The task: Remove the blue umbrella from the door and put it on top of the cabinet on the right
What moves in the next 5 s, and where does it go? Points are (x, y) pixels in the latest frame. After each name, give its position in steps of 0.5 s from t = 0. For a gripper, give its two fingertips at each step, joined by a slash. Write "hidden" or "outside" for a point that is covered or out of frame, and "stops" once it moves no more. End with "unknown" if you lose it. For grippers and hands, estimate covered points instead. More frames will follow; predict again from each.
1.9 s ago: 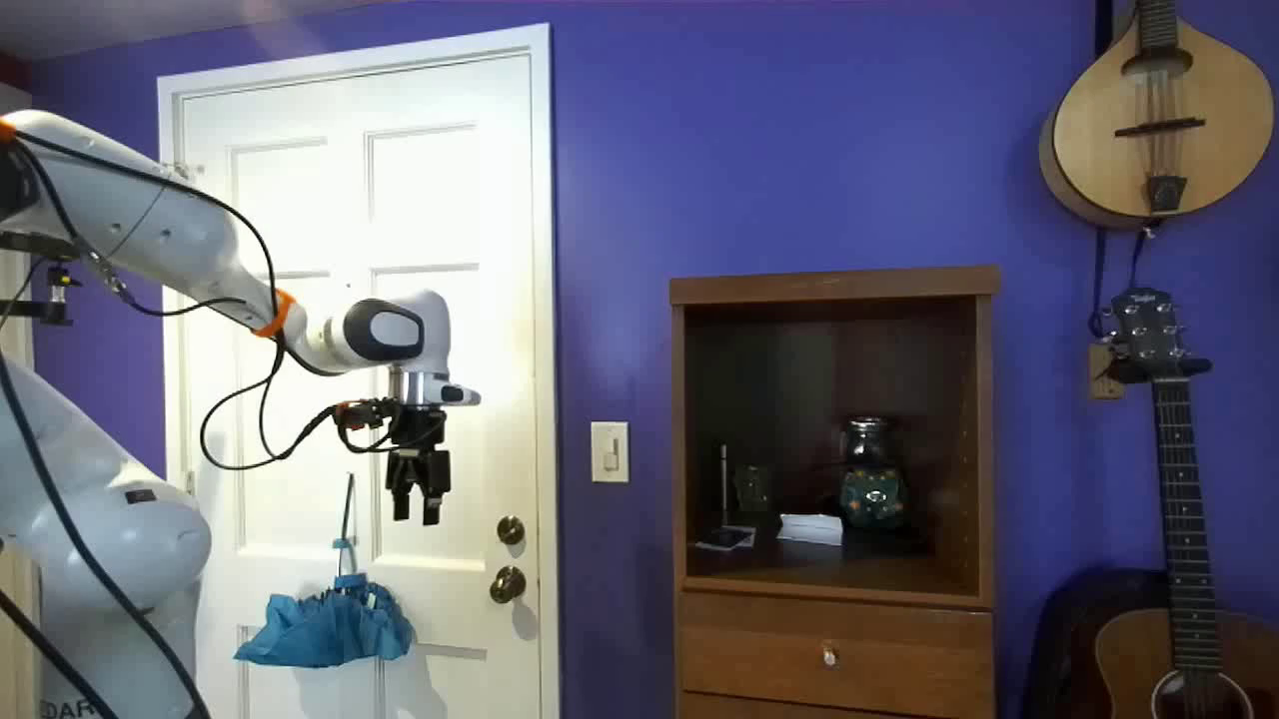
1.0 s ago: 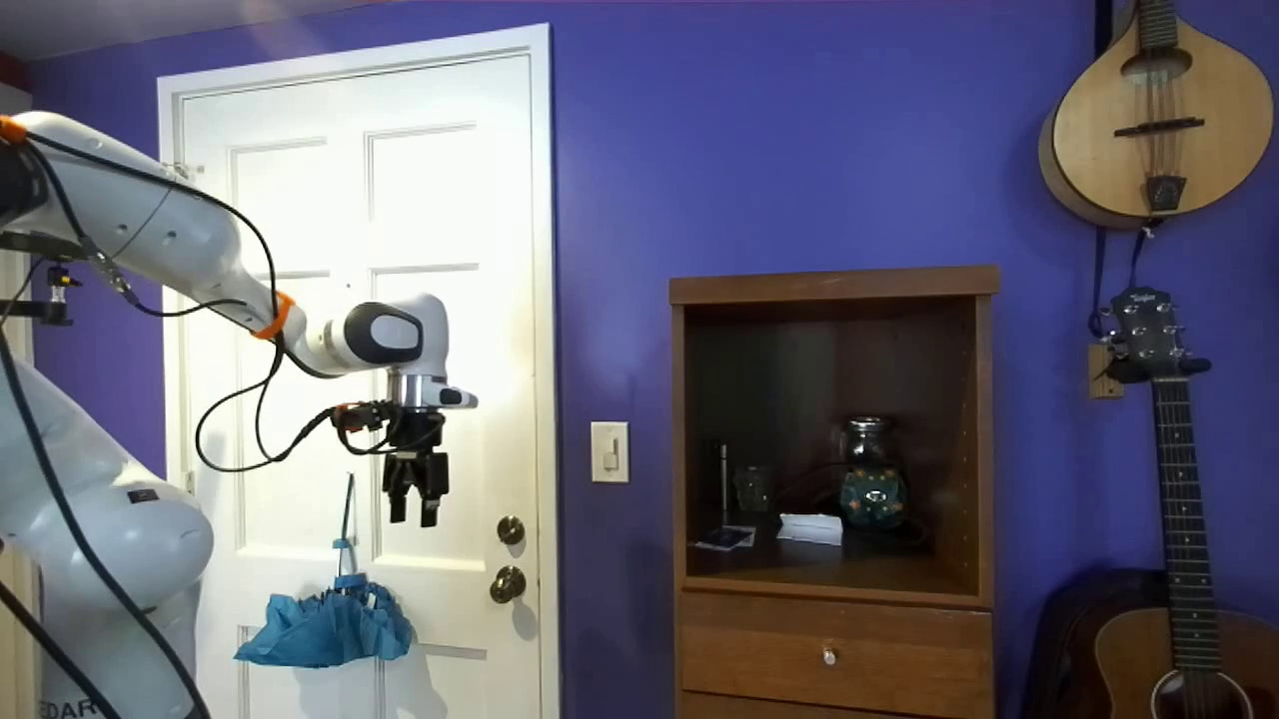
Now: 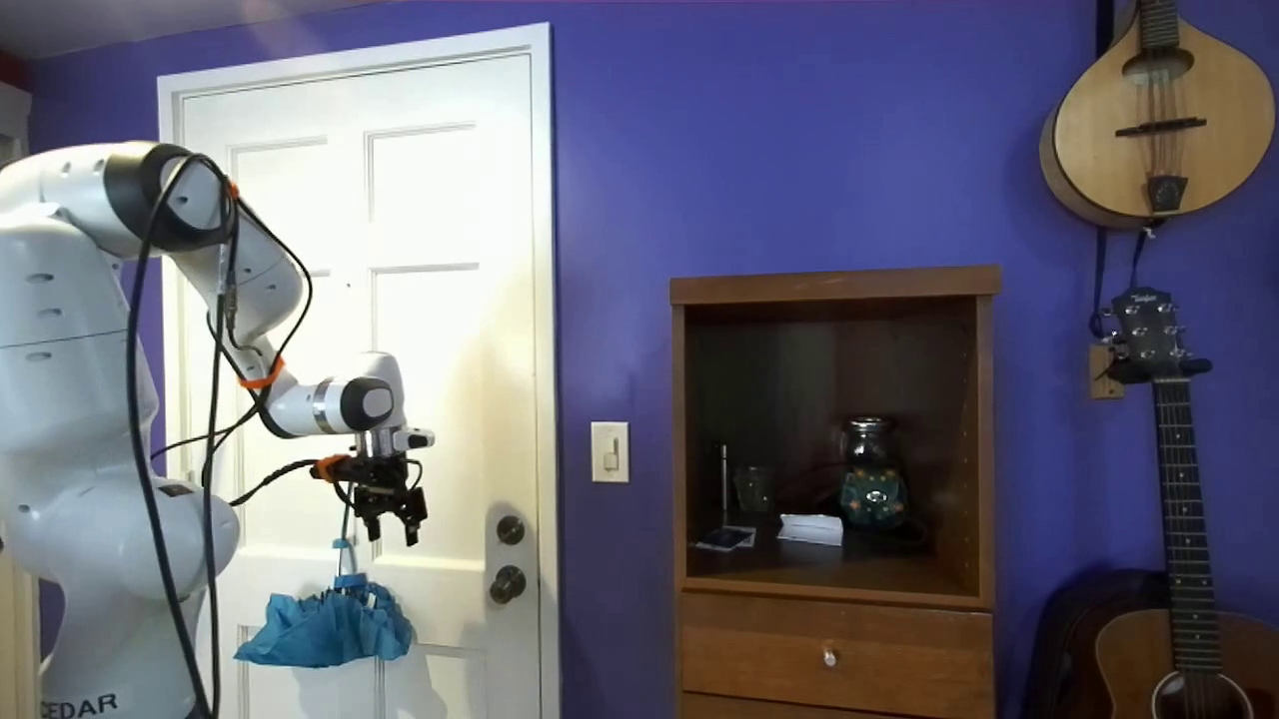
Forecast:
gripper: (414, 543)/(380, 539) (407, 554)/(372, 549) (407, 554)/(372, 549) (379, 560)/(343, 555) (343, 558)/(310, 552) (343, 561)/(310, 556) (343, 561)/(310, 556) (343, 561)/(310, 556) (343, 561)/(310, 556) (341, 561)/(309, 555) (322, 574)/(291, 563)

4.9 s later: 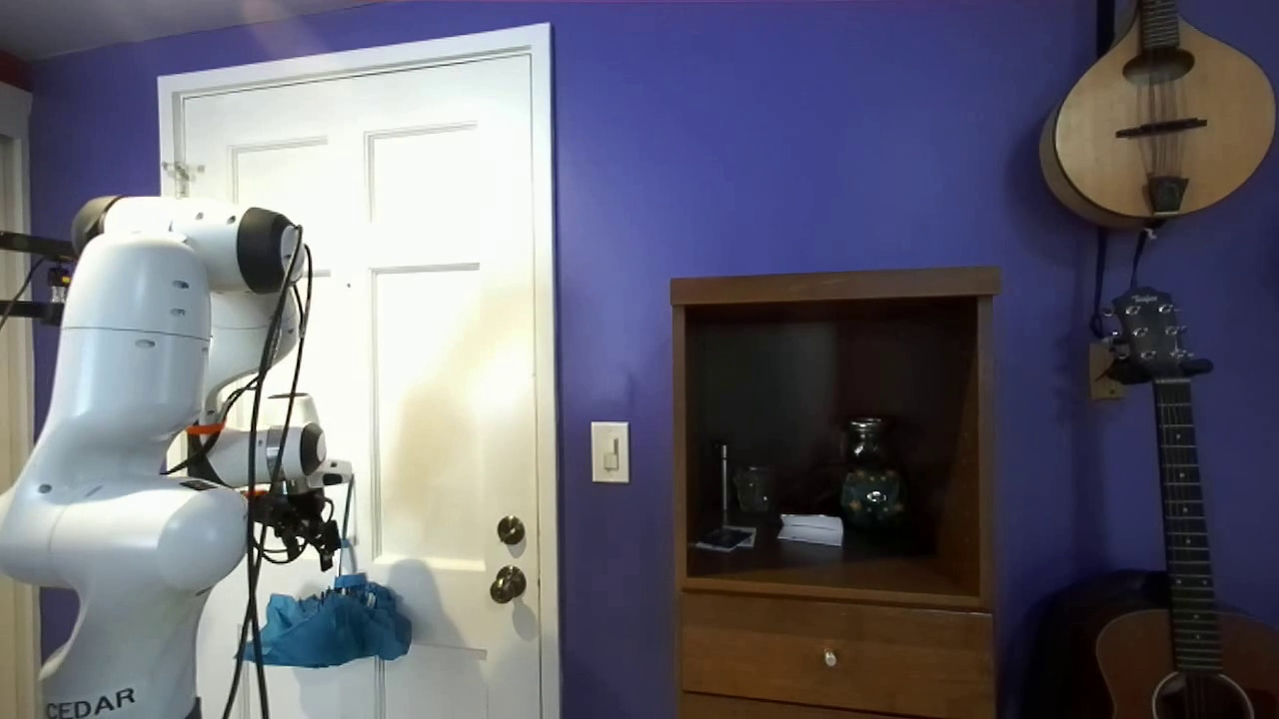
gripper: (327, 569)/(296, 559) (322, 584)/(292, 574) (324, 586)/(294, 576) (351, 570)/(318, 568) (349, 574)/(315, 573) (349, 575)/(315, 574) (351, 576)/(316, 577) (359, 576)/(325, 578) (356, 577)/(337, 579) (351, 578)/(345, 579) (355, 573)/(350, 574)

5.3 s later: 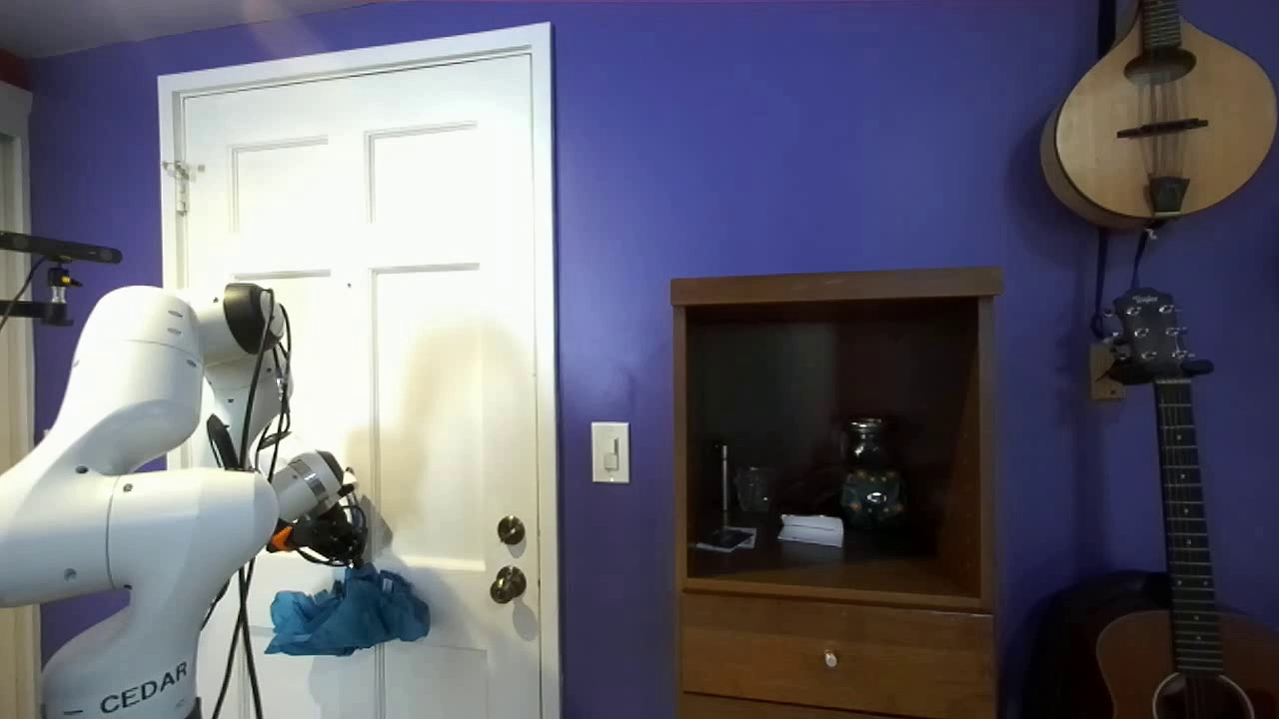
blue umbrella: (348, 607) (346, 600) (343, 592) (347, 578) (351, 563) (352, 554) (354, 553) (366, 548) (380, 542) (385, 545) (420, 539)
gripper: (359, 566)/(353, 567) (353, 558)/(348, 559) (348, 550)/(342, 551) (352, 536)/(346, 537) (354, 521)/(349, 522) (352, 512)/(347, 513) (354, 511)/(350, 511) (366, 504)/(361, 504) (383, 494)/(380, 494) (391, 499)/(388, 499) (423, 492)/(420, 492)

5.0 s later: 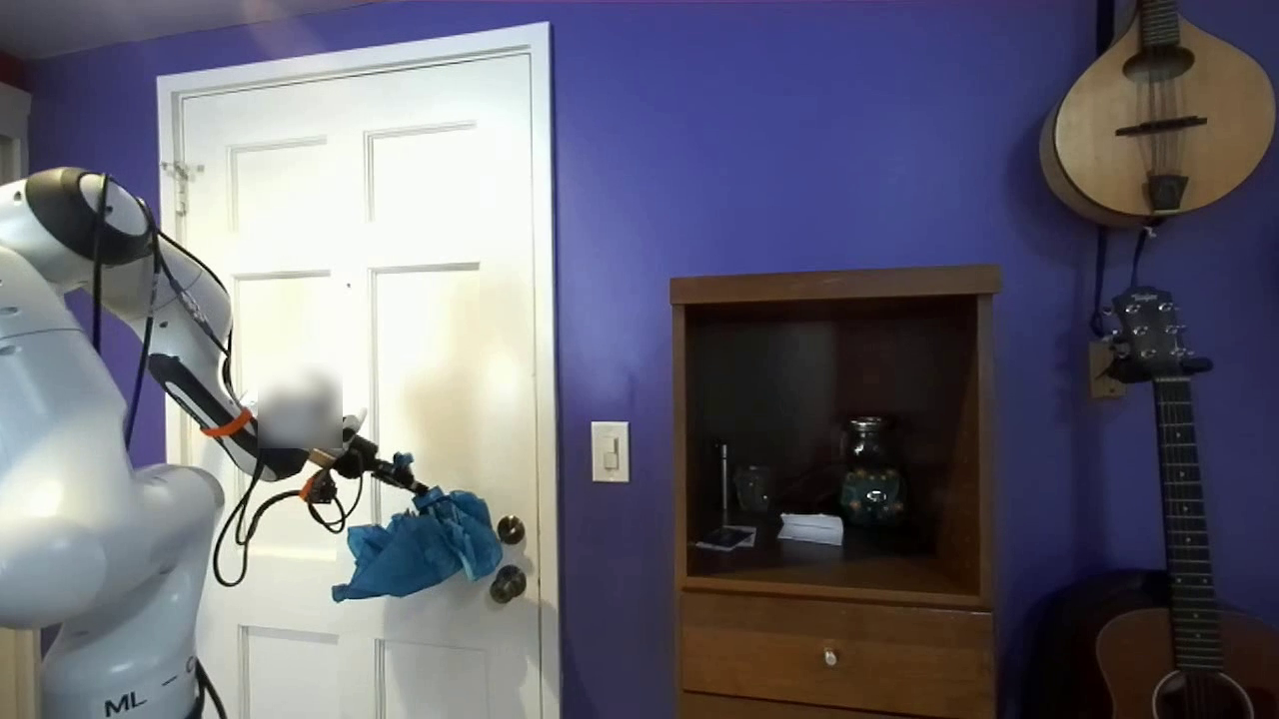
blue umbrella: (420, 539) (455, 539) (465, 539) (483, 526) (497, 513) (509, 502) (537, 470) (559, 439) (564, 433) (584, 399) (601, 367)
gripper: (423, 492)/(420, 492) (463, 489)/(462, 489) (465, 488)/(464, 488) (490, 468)/(490, 467) (505, 452)/(505, 451) (511, 446)/(511, 444) (538, 408)/(538, 406) (556, 376)/(556, 374) (558, 373)/(557, 371) (573, 339)/(573, 337) (586, 309)/(586, 307)

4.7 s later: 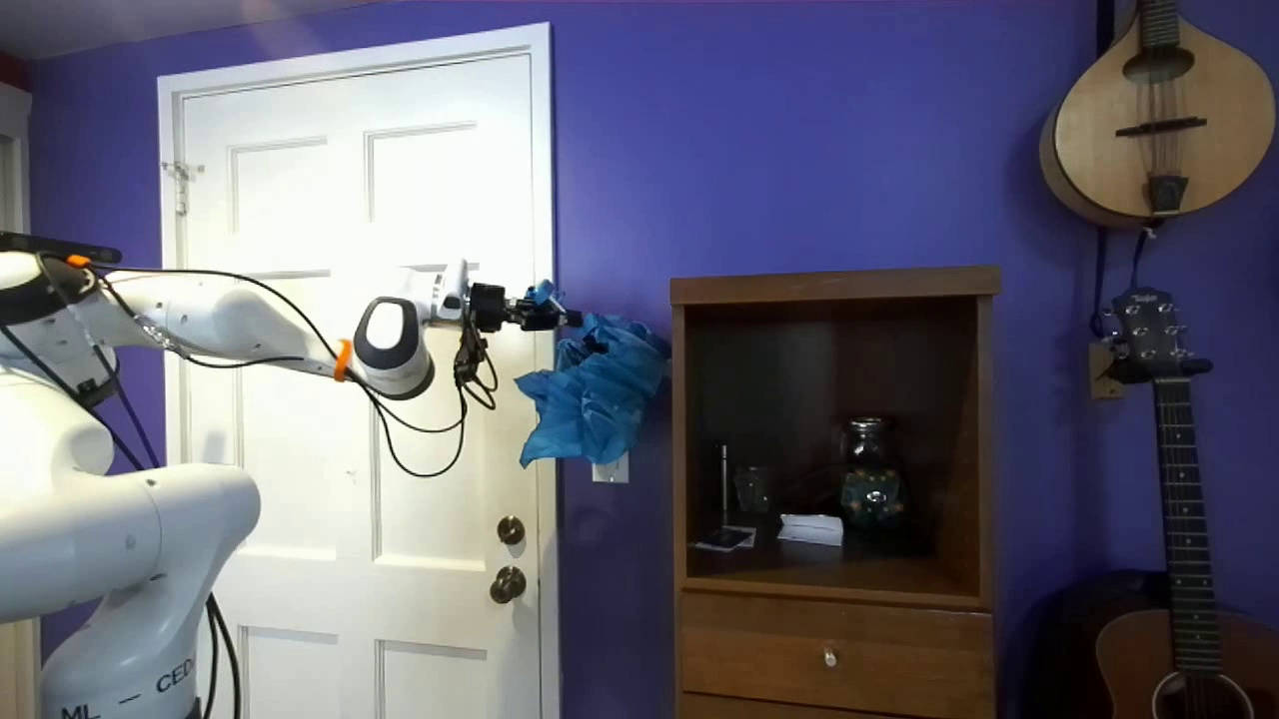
blue umbrella: (594, 383) (605, 359) (616, 334) (633, 299) (659, 242) (686, 236) (713, 231) (738, 228) (756, 228) (774, 228) (785, 228)
gripper: (580, 320)/(579, 318) (586, 309)/(586, 307) (599, 287)/(598, 284) (606, 226)/(604, 224) (628, 175)/(626, 172) (638, 173)/(637, 171) (682, 181)/(682, 176) (713, 187)/(713, 180) (732, 202)/(733, 193) (741, 204)/(742, 195) (760, 210)/(761, 201)

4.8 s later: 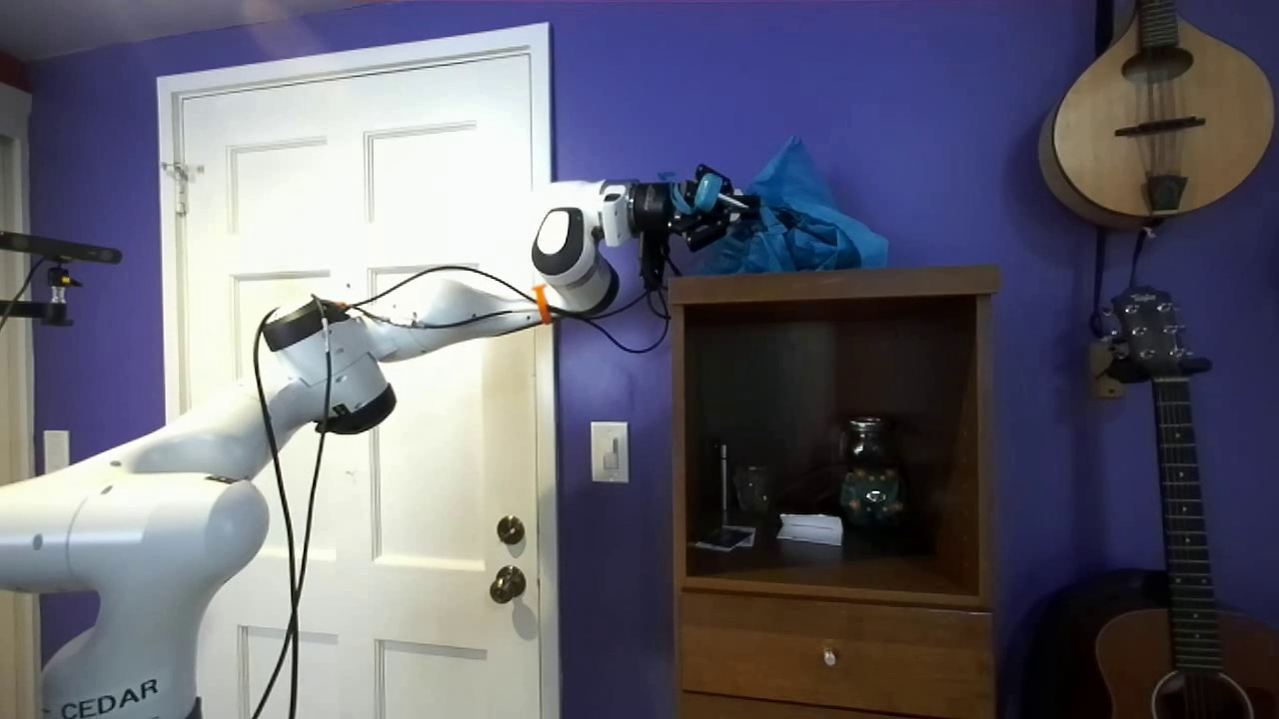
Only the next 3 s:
gripper: (754, 208)/(755, 199) (757, 213)/(759, 192) (736, 219)/(742, 175) (716, 225)/(726, 181) (697, 232)/(712, 193) (658, 209)/(674, 183) (634, 201)/(643, 190)

